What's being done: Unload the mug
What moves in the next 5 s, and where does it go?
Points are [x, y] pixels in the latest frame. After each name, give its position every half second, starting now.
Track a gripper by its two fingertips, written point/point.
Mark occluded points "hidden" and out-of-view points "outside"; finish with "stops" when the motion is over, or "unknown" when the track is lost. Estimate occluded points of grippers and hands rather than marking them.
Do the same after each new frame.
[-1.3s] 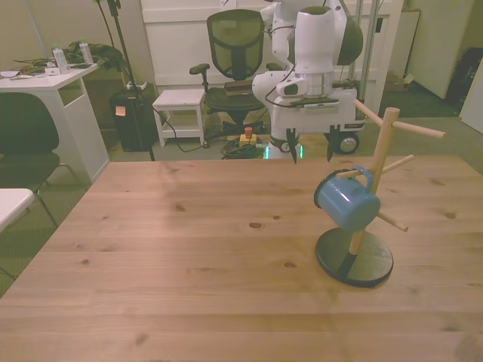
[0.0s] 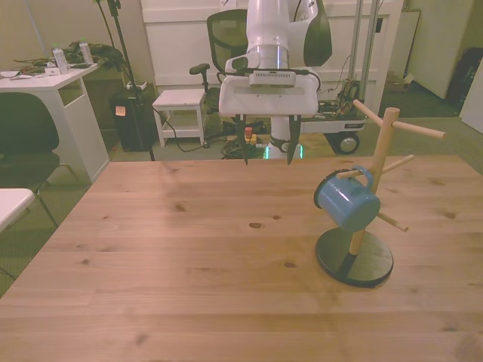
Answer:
blue mug: [348, 200] [348, 200] [348, 200] [347, 199] [346, 198] [347, 199] [348, 198] [348, 192] [348, 187] [349, 181] [342, 178]
gripper: [251, 163]/[289, 162] [266, 182]/[305, 177] [277, 204]/[318, 196] [299, 213]/[338, 202] [311, 222]/[349, 208] [311, 221]/[349, 207] [324, 213]/[341, 207] [332, 207]/[332, 207] [329, 201]/[329, 201] [330, 192]/[330, 192] [321, 191]/[321, 191]

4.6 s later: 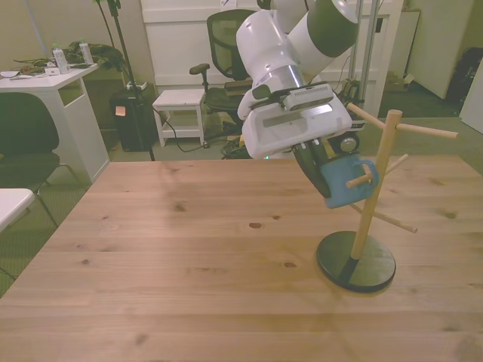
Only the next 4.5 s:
blue mug: [349, 180] [340, 177] [306, 175] [229, 170] [221, 174] [220, 189] [217, 201] stops
gripper: [329, 192]/[329, 192] [319, 190]/[319, 190] [286, 186]/[286, 186] [196, 177]/[196, 177] [208, 179]/[208, 179] [204, 201]/[204, 201] [203, 203]/[203, 203] [199, 201]/[208, 201] [195, 169]/[217, 168] [252, 159]/[287, 152]

